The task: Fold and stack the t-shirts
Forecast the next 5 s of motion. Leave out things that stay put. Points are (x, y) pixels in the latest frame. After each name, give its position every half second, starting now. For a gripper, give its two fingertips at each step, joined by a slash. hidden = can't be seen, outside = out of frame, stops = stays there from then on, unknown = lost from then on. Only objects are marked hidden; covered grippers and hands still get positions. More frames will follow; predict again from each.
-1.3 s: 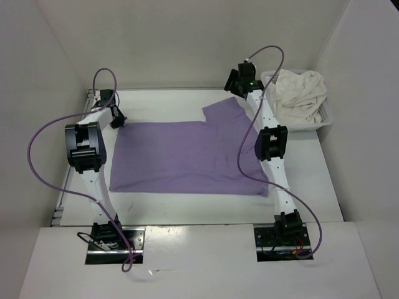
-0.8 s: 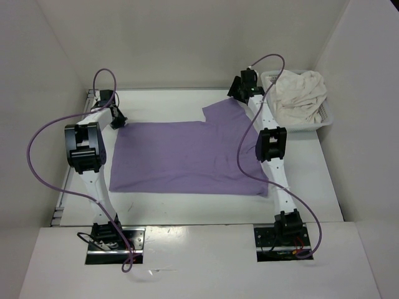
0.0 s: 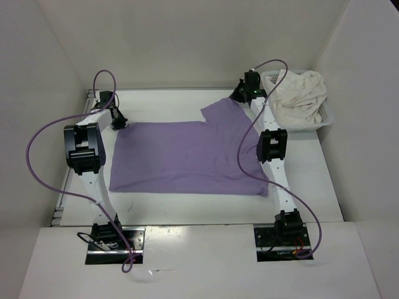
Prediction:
purple t-shirt: (192, 154) (191, 158) (190, 162) (189, 165) stops
robot's left gripper: (123, 127)/(123, 127) (122, 124)/(122, 124) (118, 122)/(118, 122) (109, 139)/(109, 139) (109, 149)/(109, 149) (104, 145)/(107, 141) (143, 147)/(145, 146) (145, 153)/(147, 152) stops
robot's right gripper: (230, 97)/(230, 97) (234, 87)/(234, 87) (242, 106)/(242, 106) (254, 134)/(254, 134) (260, 158)/(260, 158) (258, 161)/(259, 161) (230, 146)/(234, 147) (225, 147)/(230, 148) (224, 150)/(228, 151) (223, 160)/(224, 160) (214, 171)/(220, 172)

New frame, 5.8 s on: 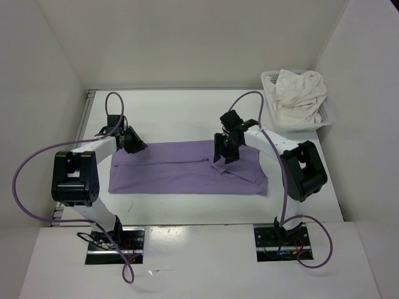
purple t-shirt: (189, 168) (188, 168) (188, 168) (188, 168) (188, 168) (188, 168) (188, 168) (188, 168) (188, 168) (184, 161) (173, 146)
robot's left gripper: (144, 147)/(146, 146) (145, 149)/(146, 147) (145, 146)/(146, 145) (145, 147)/(147, 146) (145, 148)/(147, 146) (146, 144)/(147, 142) (146, 142)/(148, 141) (154, 147)/(155, 145) (139, 150)/(141, 148) (155, 135)/(156, 134) (173, 142)/(174, 142)
robot's right gripper: (214, 162)/(224, 163) (205, 178)/(213, 177) (215, 169)/(221, 169) (215, 174)/(224, 173) (218, 173)/(221, 173) (216, 174)/(216, 174) (211, 174)/(214, 174) (231, 150)/(231, 150) (236, 152)/(236, 152) (233, 159)/(233, 159) (207, 111)/(207, 111)

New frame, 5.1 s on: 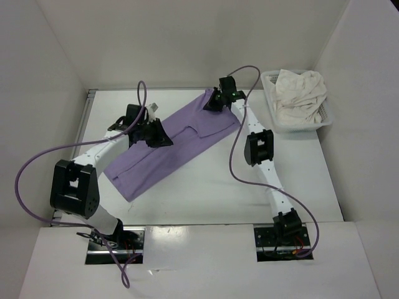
purple t-shirt: (171, 144) (171, 144) (171, 144) (171, 143) (170, 143) (170, 143) (190, 149) (203, 153) (203, 153) (201, 153) (197, 153)
robot's left gripper: (171, 144)/(172, 144) (162, 138)/(163, 138) (162, 138)/(163, 138) (162, 141)/(164, 141) (161, 138)/(163, 137) (155, 142)/(157, 140) (163, 132)/(165, 131) (176, 123)/(182, 121) (187, 114)/(187, 114) (170, 117)/(174, 114) (161, 153)/(166, 149)
robot's right gripper: (203, 109)/(203, 109) (193, 117)/(193, 117) (233, 144)/(233, 144) (223, 123)/(224, 123) (179, 163)/(190, 165) (169, 168)/(171, 168) (197, 171)/(197, 171) (228, 171)/(231, 172) (227, 166)/(229, 167) (224, 162)/(229, 164) (215, 178)/(216, 178)

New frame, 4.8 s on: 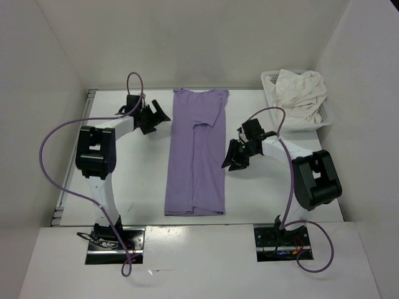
purple t-shirt: (197, 153) (197, 153) (197, 153) (197, 153) (197, 153) (197, 150) (199, 134) (199, 129) (199, 128) (198, 129) (197, 135)
robot's left gripper: (157, 129)/(170, 120) (162, 178)/(165, 176) (157, 199)/(165, 193) (157, 212)/(165, 205) (162, 212)/(169, 206) (167, 212)/(167, 212) (168, 159)/(168, 159) (172, 132)/(172, 132) (167, 126)/(172, 122) (177, 153)/(180, 151) (175, 168)/(178, 165)
robot's right gripper: (222, 167)/(228, 169) (216, 179)/(216, 179) (219, 188)/(230, 195) (221, 204)/(227, 208) (219, 208)/(224, 211) (222, 212)/(222, 212) (224, 156)/(224, 156) (224, 131)/(224, 131) (224, 125)/(230, 128) (207, 152)/(207, 152) (212, 167)/(212, 167)

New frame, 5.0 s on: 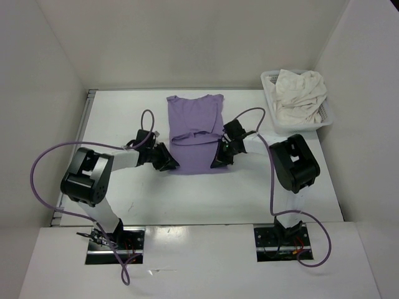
purple t-shirt: (197, 135) (197, 140) (197, 140) (196, 140) (195, 141) (195, 141) (194, 141) (194, 141) (194, 141) (194, 145) (194, 152)
robot's left gripper: (175, 168)/(178, 165) (171, 165)/(174, 162) (187, 177)/(190, 175) (184, 181)/(188, 179) (178, 180)/(182, 178) (178, 181)/(182, 178) (172, 179)/(177, 176) (158, 179)/(163, 174) (161, 178)/(165, 174) (163, 177)/(163, 177) (160, 185)/(160, 185)
robot's right gripper: (212, 167)/(212, 167) (209, 159)/(209, 159) (196, 151)/(196, 151) (196, 140)/(196, 140) (192, 149)/(192, 149) (189, 144)/(189, 144) (190, 134)/(190, 134) (220, 164)/(229, 168) (218, 174)/(224, 177) (218, 177)/(218, 177) (222, 186)/(222, 186)

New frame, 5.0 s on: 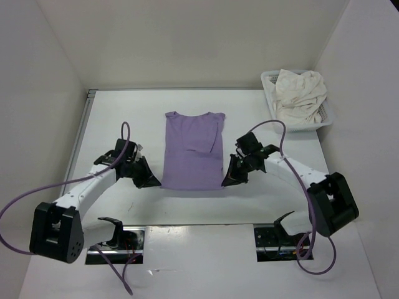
purple t-shirt: (194, 152) (194, 136) (195, 127) (195, 126) (195, 127) (195, 127) (197, 125) (140, 111) (113, 113) (111, 113) (105, 113)
robot's left gripper: (160, 184)/(160, 184) (162, 126)/(162, 126) (164, 113)/(164, 113) (163, 111)/(166, 108) (169, 142)/(177, 135) (163, 142)/(172, 134) (177, 125)/(177, 125) (119, 109)/(119, 108) (108, 141)/(114, 125) (109, 132)/(112, 127) (160, 144)/(166, 140)
robot's right gripper: (223, 185)/(223, 185) (222, 123)/(222, 123) (217, 108)/(217, 108) (215, 106)/(215, 106) (209, 131)/(209, 131) (210, 118)/(214, 120) (228, 120)/(233, 123) (228, 136)/(233, 139) (228, 135)/(233, 138) (234, 113)/(234, 113) (277, 86)/(283, 92)

